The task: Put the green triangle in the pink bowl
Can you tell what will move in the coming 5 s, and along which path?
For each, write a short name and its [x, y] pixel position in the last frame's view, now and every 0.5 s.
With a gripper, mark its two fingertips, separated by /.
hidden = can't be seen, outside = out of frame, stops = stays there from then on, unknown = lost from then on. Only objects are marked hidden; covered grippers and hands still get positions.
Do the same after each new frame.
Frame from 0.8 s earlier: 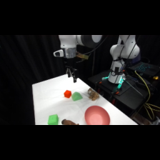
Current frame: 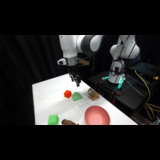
green triangular block: [77, 96] [77, 96] [77, 96] [77, 96] [77, 97] [78, 98] [78, 98] [77, 97] [78, 95] [86, 103] [90, 108]
black robot gripper: [73, 81]/[78, 86] [74, 85]/[78, 90] [75, 90]/[79, 94] [75, 92]/[78, 96] [76, 93]/[79, 97] [76, 94]/[79, 98] [76, 94]/[78, 97] [76, 93]/[77, 96] [77, 91]/[79, 93] [86, 98]/[88, 101] [84, 99]/[90, 103]

